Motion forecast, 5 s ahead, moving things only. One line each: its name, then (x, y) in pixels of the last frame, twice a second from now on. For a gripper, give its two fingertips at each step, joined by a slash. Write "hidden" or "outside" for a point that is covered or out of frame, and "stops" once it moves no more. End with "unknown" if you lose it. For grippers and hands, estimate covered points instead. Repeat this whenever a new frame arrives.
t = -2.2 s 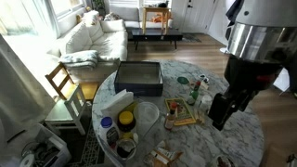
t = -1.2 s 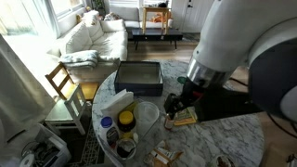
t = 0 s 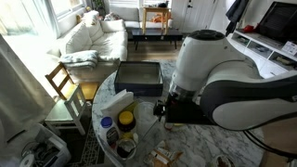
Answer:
clear plastic cup: (146, 117) (146, 117) (146, 117) (146, 117) (147, 117) (148, 114) (150, 108) (163, 104) (176, 100) (196, 105) (223, 118)
gripper: (181, 120)/(160, 119) (175, 115)/(155, 113) (168, 114)/(153, 112) (160, 115)/(156, 114) (157, 112)/(156, 112) (157, 109)/(156, 109) (164, 100)/(163, 99) (174, 88)/(173, 87) (189, 85)/(188, 85) (215, 90)/(214, 90) (239, 103)/(238, 103)

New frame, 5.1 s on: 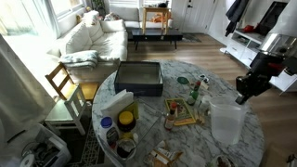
clear plastic cup: (227, 120) (226, 123) (225, 125) (217, 123) (214, 123) (212, 123) stops
gripper: (240, 103)/(239, 103) (239, 104)/(239, 104) (236, 111)/(235, 111) (230, 112)/(229, 112) (226, 110)/(225, 110) (223, 113)/(222, 113) (221, 113)/(220, 113) (220, 113)/(219, 112) (225, 108)/(215, 106) (234, 103)/(218, 99) (237, 99)/(221, 94)

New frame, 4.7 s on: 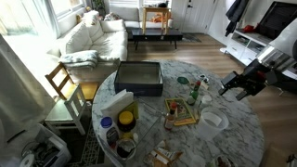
clear plastic cup: (212, 123) (212, 123) (212, 124) (212, 124) (210, 125) (208, 124) (210, 119) (214, 116) (215, 119) (216, 122) (216, 126)
gripper: (236, 99)/(220, 94) (237, 99)/(220, 94) (227, 108)/(212, 103) (217, 118)/(204, 117) (207, 126)/(201, 127) (200, 125)/(199, 125) (202, 119)/(201, 120) (208, 119)/(207, 119) (210, 124)/(209, 125) (210, 126)/(202, 132) (206, 129)/(191, 136)

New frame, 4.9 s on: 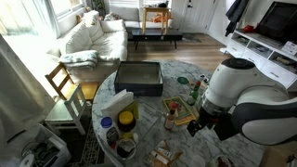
clear plastic cup: (216, 124) (216, 131) (216, 137) (215, 143) stops
gripper: (207, 128)/(192, 134) (201, 133)/(186, 138) (195, 135)/(179, 135) (189, 130)/(173, 125) (200, 114)/(184, 104) (228, 118)/(211, 107) (237, 122)/(219, 110) (241, 130)/(222, 117) (243, 137)/(224, 124) (245, 145)/(226, 131) (242, 146)/(223, 132)

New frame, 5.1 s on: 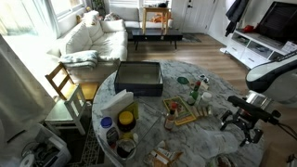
clear plastic cup: (216, 143) (211, 142) (208, 139) (208, 129) (210, 122) (224, 125) (229, 129) (230, 130) (228, 128) (227, 126) (227, 126)
gripper: (241, 146)/(222, 132) (232, 143)/(217, 129) (228, 140)/(214, 126) (225, 127)/(210, 116) (228, 115)/(211, 105) (231, 110)/(213, 102) (236, 110)/(217, 100) (248, 119)/(230, 107) (248, 123)/(232, 109) (243, 126)/(230, 112) (243, 131)/(230, 117)

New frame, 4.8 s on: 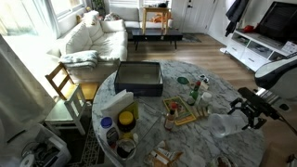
clear plastic cup: (226, 125) (227, 127) (223, 128) (219, 126) (220, 121) (219, 120) (216, 119) (210, 118) hidden hidden hidden
gripper: (243, 129)/(229, 115) (243, 131)/(230, 117) (237, 129)/(224, 118) (234, 125)/(220, 115) (235, 117)/(220, 109) (235, 114)/(219, 107) (230, 111)/(214, 104) (222, 109)/(205, 102) (224, 109)/(207, 104) (225, 110)/(208, 106) (228, 113)/(211, 108)

